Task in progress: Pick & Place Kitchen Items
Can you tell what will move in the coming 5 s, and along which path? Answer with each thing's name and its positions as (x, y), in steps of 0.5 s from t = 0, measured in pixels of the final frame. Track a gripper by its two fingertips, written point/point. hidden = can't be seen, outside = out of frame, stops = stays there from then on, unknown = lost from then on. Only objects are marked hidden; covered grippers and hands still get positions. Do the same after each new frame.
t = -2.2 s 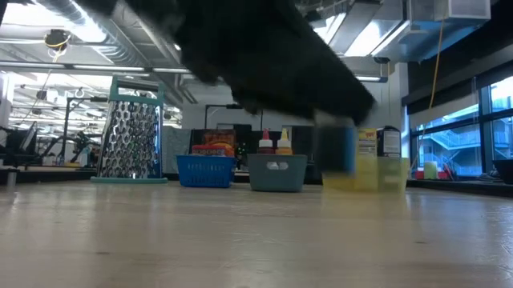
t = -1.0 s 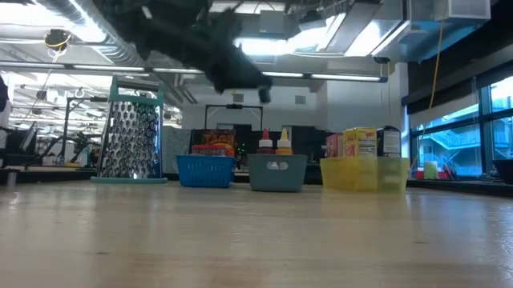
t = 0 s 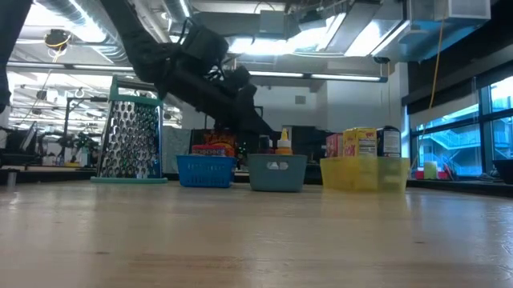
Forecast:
small dark bottle with blue label: (265, 142) (265, 154) (265, 156) (265, 152) (266, 148) (269, 156) (270, 162) (269, 164) (269, 167) (268, 170) (268, 171)
robot's left gripper: (268, 141)/(270, 140) (265, 158)/(268, 158) (268, 159)/(271, 159) (264, 159)/(267, 158) (273, 147)/(276, 147) (276, 156)/(278, 156) (275, 157)/(278, 157) (276, 156)/(278, 157) (277, 157)/(280, 157) (274, 165)/(277, 165) (277, 168)/(280, 169)
robot's right gripper: outside (321, 1)/outside (320, 2)/outside (320, 2)/outside (321, 6)/outside stops

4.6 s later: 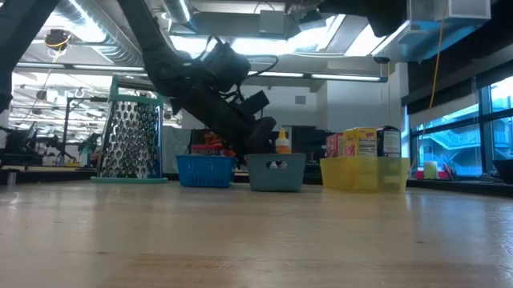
robot's left gripper: (276, 168)/(278, 168) (277, 168)/(280, 169) (280, 166)/(283, 166) (283, 155)/(287, 156) (269, 104)/(271, 104) (255, 41)/(255, 39) (254, 48)/(251, 43) (225, 76)/(218, 68) (101, 74)/(84, 54) (43, 72)/(16, 50) outside
robot's right gripper: (321, 9)/outside (321, 10)/outside (321, 10)/outside (321, 10)/outside (323, 7)/outside outside outside outside outside stops

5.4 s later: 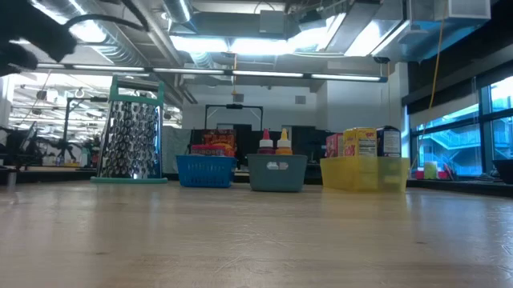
robot's left gripper: outside outside outside outside outside outside outside outside outside outside (107, 63)/(105, 57)

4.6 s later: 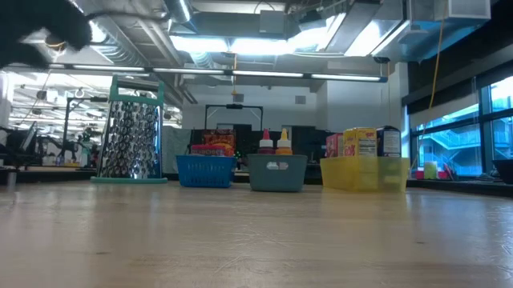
small dark bottle with pale cap: hidden (127, 62) (209, 89) (249, 111) (262, 124) (264, 137) (264, 147) (263, 157) (262, 160) stops
robot's left gripper: outside (132, 60)/(131, 55) (211, 94)/(210, 91) (240, 115)/(243, 114) (257, 125)/(262, 123) (258, 141)/(264, 139) (259, 156)/(265, 155) (261, 164)/(267, 163) (258, 167)/(264, 167) (258, 168)/(265, 168) (258, 171)/(265, 171)

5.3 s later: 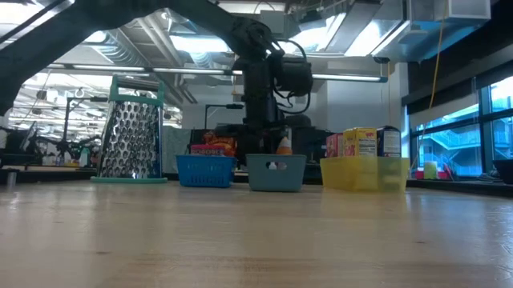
robot's left gripper: (260, 179)/(267, 178) (260, 178)/(267, 178) (257, 178)/(270, 178) (273, 160)/(287, 157) (256, 119)/(265, 118) (243, 51)/(243, 50) outside (133, 19)/(133, 19) (162, 33)/(162, 33) (157, 52)/(157, 52) (152, 62)/(151, 61)
robot's right gripper: outside outside outside outside outside outside outside outside (418, 21)/(418, 21) (422, 83)/(422, 83) (430, 93)/(430, 93)

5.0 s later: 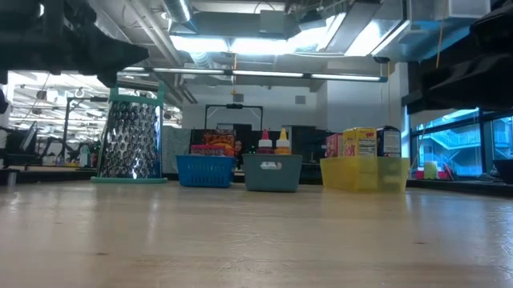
robot's left gripper: (152, 62)/(151, 61) (150, 61)/(150, 61) (138, 74)/(138, 74) (130, 73)/(129, 72) stops
robot's right gripper: (430, 93)/(430, 93) (436, 95)/(436, 95) (438, 84)/(438, 84) (462, 78)/(462, 78) (468, 91)/(468, 91) (467, 90)/(467, 90) (457, 87)/(457, 87) (411, 61)/(411, 61) (412, 41)/(412, 41) (412, 46)/(412, 46) (412, 46)/(412, 46)

